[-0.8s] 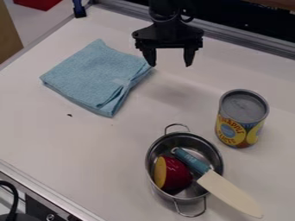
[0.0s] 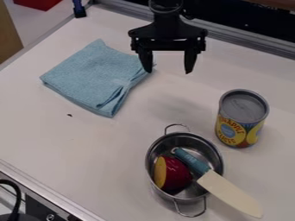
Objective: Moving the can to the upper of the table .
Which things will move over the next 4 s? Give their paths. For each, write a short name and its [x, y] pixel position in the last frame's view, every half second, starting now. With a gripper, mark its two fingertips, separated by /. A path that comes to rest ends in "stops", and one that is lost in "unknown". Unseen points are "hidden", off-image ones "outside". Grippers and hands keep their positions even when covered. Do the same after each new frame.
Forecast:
pineapple slices can: [242, 119] [242, 119] [242, 119] [242, 119] [237, 109] [229, 87] [224, 65] [222, 55] [222, 54]
black robot gripper: [149, 72]/[188, 73] [184, 101]/[230, 105] [213, 127]/[263, 134] [230, 145]/[277, 150] [221, 131]/[265, 133] [211, 108]/[251, 109] [210, 86]/[245, 84] [208, 79]/[241, 76] [202, 82]/[238, 80]

